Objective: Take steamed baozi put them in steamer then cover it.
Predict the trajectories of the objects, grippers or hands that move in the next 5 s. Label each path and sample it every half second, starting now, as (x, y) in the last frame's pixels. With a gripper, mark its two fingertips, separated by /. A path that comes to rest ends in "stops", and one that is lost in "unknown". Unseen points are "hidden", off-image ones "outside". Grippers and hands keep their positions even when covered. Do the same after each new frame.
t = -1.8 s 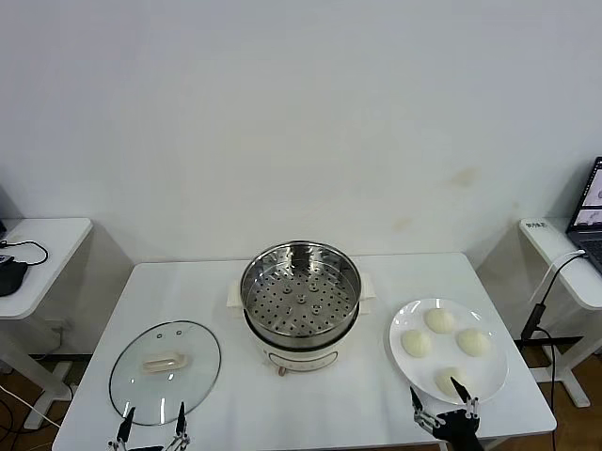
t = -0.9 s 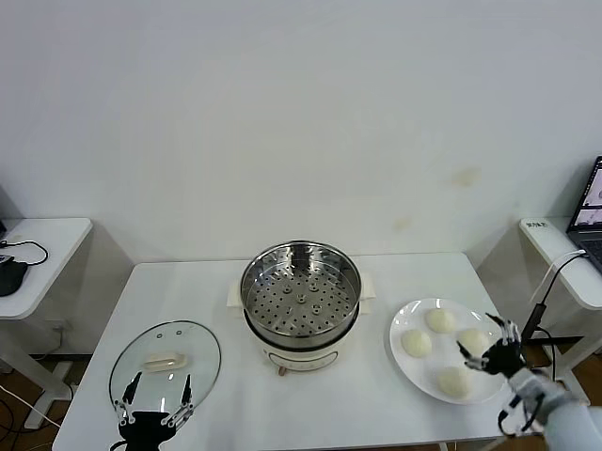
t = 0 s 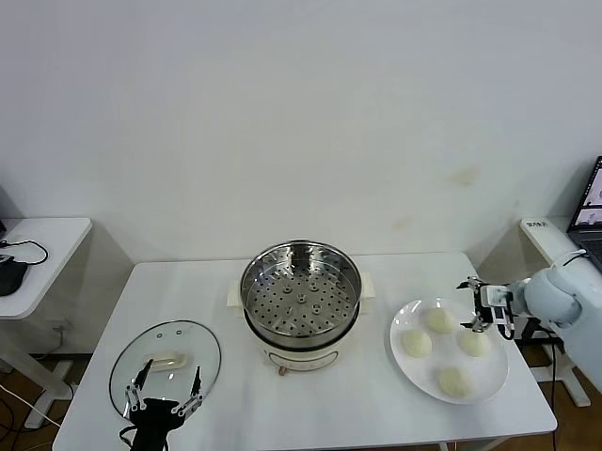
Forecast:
white baozi: (439, 320) (439, 320) (440, 319) (440, 318) (444, 311) (424, 278) (361, 241) (331, 244) (311, 258) (298, 268) (298, 269)
robot's left gripper: (155, 361)/(200, 368) (153, 360)/(198, 368) (153, 360)/(199, 368) (152, 361)/(198, 368) (152, 359)/(198, 367) (150, 356)/(197, 364) (146, 353)/(193, 361) (139, 353)/(186, 360) stops
robot's right gripper: (455, 293)/(459, 326) (441, 301)/(446, 332) (438, 308)/(442, 333) (439, 309)/(443, 329) (443, 299)/(446, 320) (410, 256)/(413, 278) (339, 225)/(346, 247) (297, 243)/(312, 260) (288, 256)/(307, 269) (286, 261)/(312, 275) (293, 239)/(320, 261)

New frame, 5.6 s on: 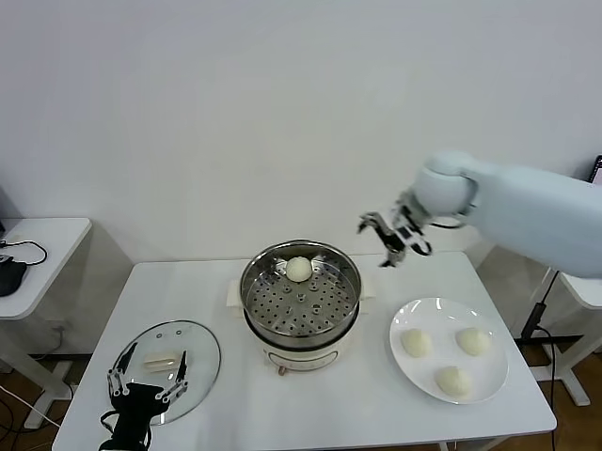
white baozi: (416, 343) (416, 343) (416, 343) (416, 343) (413, 336) (405, 303) (397, 271) (322, 250) (282, 276) (270, 288) (269, 290)
robot's right gripper: (382, 246)/(398, 280) (422, 294)/(435, 329) (425, 318)/(436, 352) (416, 325)/(425, 357) (411, 330)/(417, 353) (417, 312)/(422, 334) (381, 249)/(385, 273) (310, 245)/(313, 269) (276, 270)/(278, 293) (270, 278)/(271, 301) (269, 270)/(271, 302)

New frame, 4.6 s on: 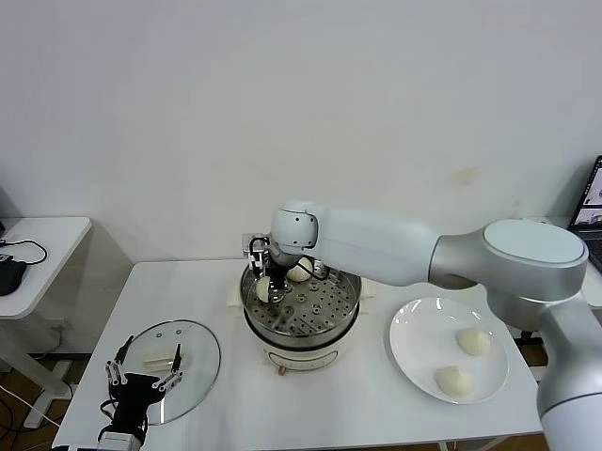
white baozi: (453, 381) (453, 381) (453, 381) (453, 381) (453, 381) (453, 381) (453, 381) (454, 380) (450, 344) (414, 277) (347, 267)
robot's left gripper: (135, 338)/(181, 346) (136, 336)/(182, 345) (140, 334)/(185, 343) (144, 336)/(189, 345) (145, 343)/(190, 353) (143, 349)/(187, 358) (141, 350)/(186, 359) (143, 349)/(187, 358) (143, 345)/(188, 354) (140, 342)/(185, 351) (134, 343)/(179, 352)
robot's right gripper: (270, 279)/(271, 301) (270, 266)/(273, 298) (317, 246)/(325, 280) (408, 280)/(420, 317) (455, 339)/(470, 377) (453, 359)/(468, 396) (449, 367)/(461, 398) (451, 370)/(458, 392) (446, 331)/(452, 353) (408, 256)/(413, 278) (331, 249)/(340, 271)

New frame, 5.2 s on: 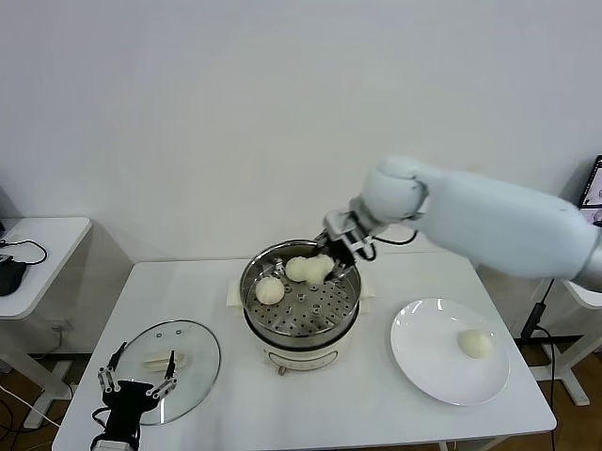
white baozi: (318, 270) (297, 301) (295, 313) stops
white baozi: (475, 344) (475, 344) (475, 344) (475, 344) (475, 344) (475, 344) (475, 344) (475, 344) (475, 344) (476, 341) (470, 316)
robot's left gripper: (128, 344)/(175, 352) (122, 345)/(168, 351) (122, 345)/(168, 352) (120, 342)/(167, 349) (123, 334)/(169, 342) (131, 332)/(177, 342) (131, 338)/(176, 349) stops
robot's right gripper: (308, 265)/(319, 286) (286, 300)/(303, 316) (285, 307)/(307, 321) (284, 292)/(315, 314) (335, 254)/(360, 286) (430, 271)/(444, 306) (469, 309)/(481, 344) (481, 327)/(489, 360) (473, 327)/(478, 359) (474, 331)/(477, 353) (474, 311)/(477, 330)

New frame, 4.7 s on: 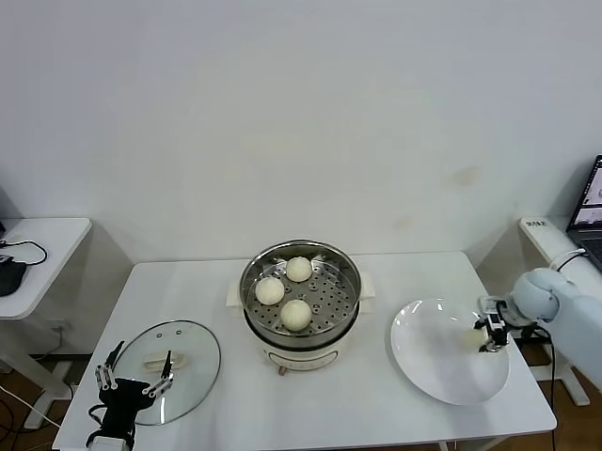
white baozi: (477, 339) (466, 300) (405, 285) (344, 270) (331, 276) (329, 287) stops
robot's left gripper: (126, 342)/(171, 352) (129, 337)/(174, 347) (130, 333)/(175, 343) (126, 332)/(172, 342) (125, 333)/(170, 343) (125, 333)/(171, 342) (124, 331)/(170, 340) (122, 332)/(168, 341) (122, 331)/(168, 338) (110, 325)/(151, 340) (132, 345)/(148, 368)
robot's right gripper: (476, 330)/(479, 349) (461, 288)/(463, 308) (392, 238)/(395, 260) (336, 253)/(338, 276) (329, 273)/(330, 294) (329, 279)/(330, 300) (331, 262)/(330, 296) (333, 238)/(326, 274) (343, 218)/(318, 248) (414, 254)/(378, 268) (473, 305)/(434, 309)

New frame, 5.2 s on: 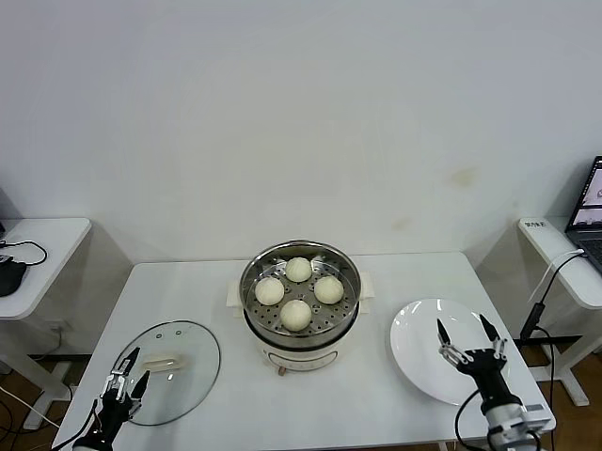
glass lid with cream handle: (165, 372) (165, 372) (165, 372) (165, 372) (163, 372) (153, 369) (142, 351) (137, 318) (195, 290) (247, 280) (284, 285)
robot's left gripper: (140, 349)/(151, 372) (150, 347)/(157, 371) (152, 338)/(158, 361) (154, 326)/(160, 349) (156, 328)/(161, 346) (153, 334)/(154, 338) (134, 318)/(136, 320) (121, 282)/(123, 285) (186, 251)/(187, 254) (242, 239)/(243, 242) (284, 244)/(284, 247)
robot's right gripper: (481, 316)/(442, 318) (487, 334)/(447, 335) (485, 345)/(446, 346) (481, 350)/(442, 351) (478, 351)/(439, 353) (473, 351)/(434, 353) (466, 347)/(428, 352) (456, 345)/(418, 351) (453, 346)/(415, 353) (443, 350)/(406, 359) (435, 354)/(399, 364)

